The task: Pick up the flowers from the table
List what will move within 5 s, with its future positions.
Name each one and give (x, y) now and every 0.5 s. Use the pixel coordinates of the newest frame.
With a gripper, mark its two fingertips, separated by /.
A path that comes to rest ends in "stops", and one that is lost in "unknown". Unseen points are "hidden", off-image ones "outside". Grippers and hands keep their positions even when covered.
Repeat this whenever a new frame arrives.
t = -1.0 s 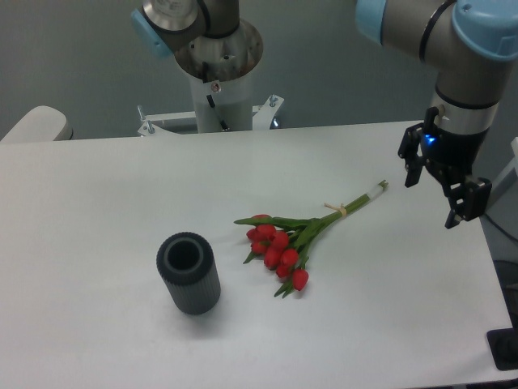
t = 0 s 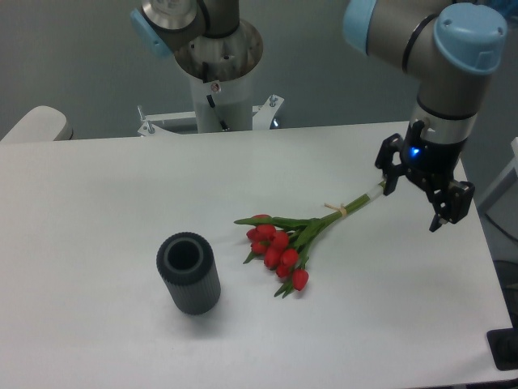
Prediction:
red tulip bouquet: (299, 237) (299, 237) (299, 237) (299, 237) (299, 237) (299, 237) (298, 237) (303, 244) (315, 260) (312, 274) (320, 264)
gripper: (434, 224)/(390, 193) (399, 233)/(355, 206) (355, 229)/(318, 202) (337, 224)/(304, 198) (329, 232)/(298, 205) (327, 233)/(298, 207) (316, 237)/(295, 218) (315, 236)/(308, 230) (335, 254)/(327, 248) (337, 266)/(327, 259) (335, 265)/(324, 258)

